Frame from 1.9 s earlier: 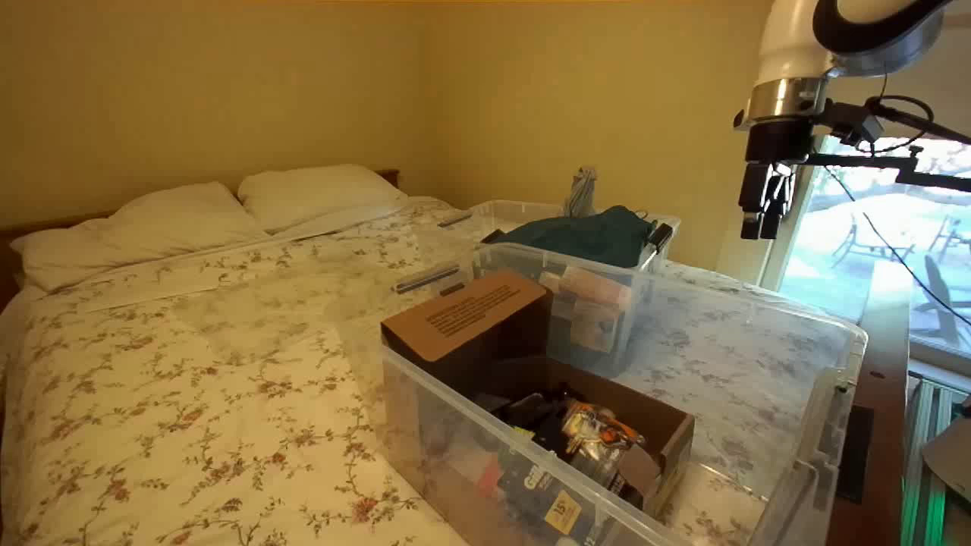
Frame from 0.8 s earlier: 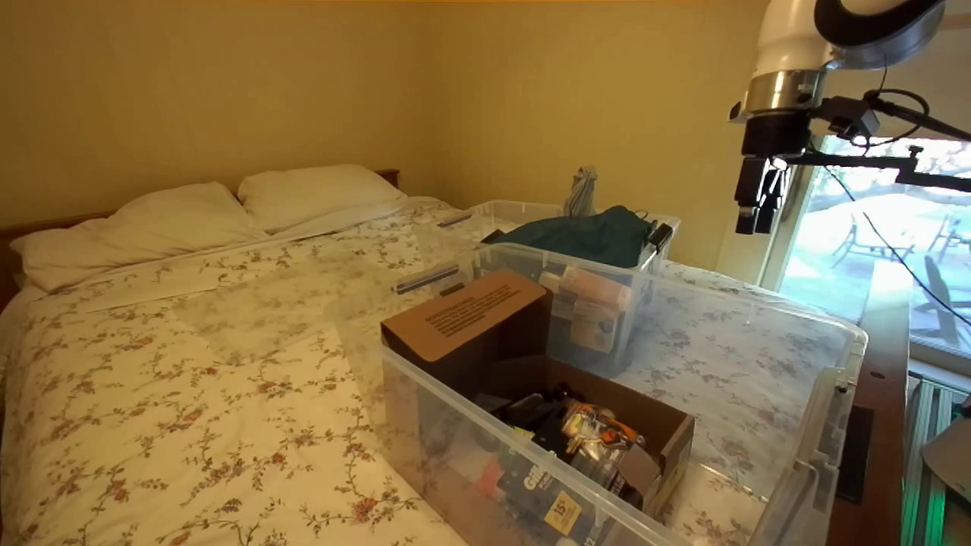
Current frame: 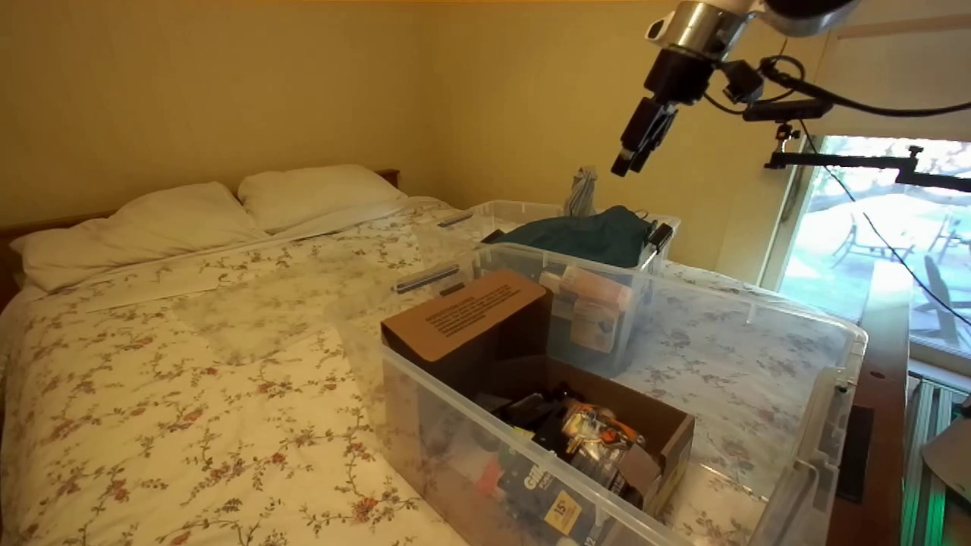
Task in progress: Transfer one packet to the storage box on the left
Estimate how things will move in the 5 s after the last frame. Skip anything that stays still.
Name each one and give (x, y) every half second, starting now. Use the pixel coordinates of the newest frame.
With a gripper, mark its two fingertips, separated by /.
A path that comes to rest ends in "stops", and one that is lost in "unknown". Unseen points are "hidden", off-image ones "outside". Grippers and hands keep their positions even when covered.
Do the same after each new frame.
gripper: (634, 170)/(619, 174) (610, 171)/(594, 181) (610, 172)/(594, 181) (590, 208)/(578, 213) (579, 217)/(566, 221) (574, 228)/(560, 234) (575, 251)/(556, 255) (563, 253)/(544, 261) (556, 254)/(539, 270) (556, 268)/(540, 282) (558, 283)/(550, 291)

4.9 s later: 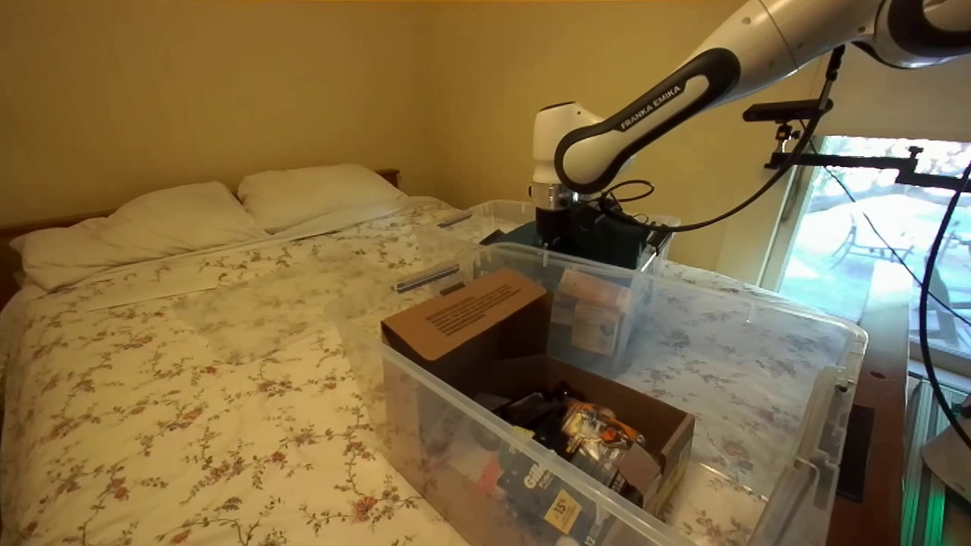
dark Gillette razor packet: (578, 294) (571, 275) (561, 215) (586, 195) (611, 174) (660, 206) (658, 247) (594, 307) (566, 336) (571, 374) (570, 399)
gripper: (558, 283)/(550, 291) (548, 274)/(543, 278) (535, 214)/(532, 214) (535, 164)/(535, 164) (565, 172)/(564, 171) (608, 202)/(608, 201) (606, 253)/(606, 252) (544, 326)/(545, 326) (523, 351)/(523, 352) (522, 383)/(522, 383) (553, 434)/(553, 434)

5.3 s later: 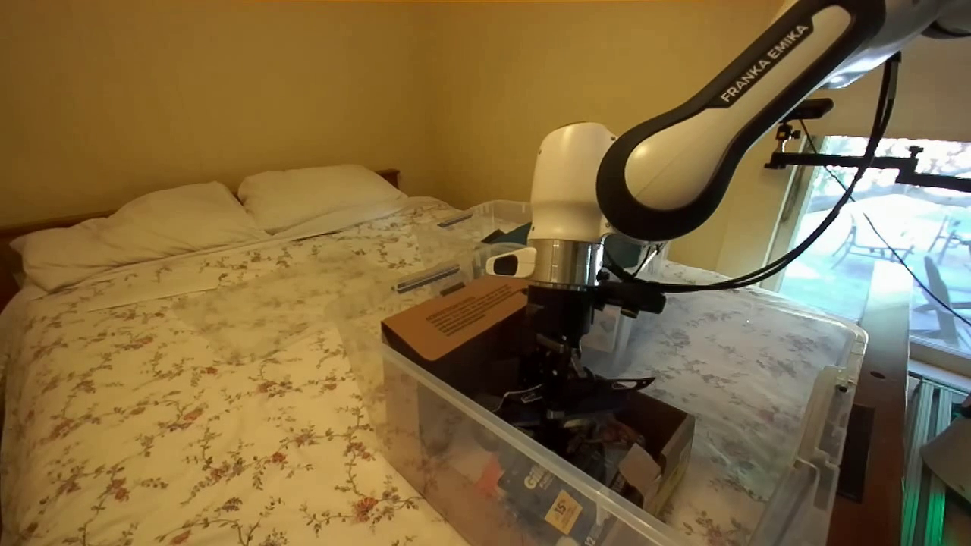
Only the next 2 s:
dark Gillette razor packet: (564, 402) (547, 415) stops
gripper: (547, 434)/(548, 434) (527, 434)/(528, 435) (520, 433)/(536, 450) (505, 338)/(523, 354) (490, 268)/(489, 276)

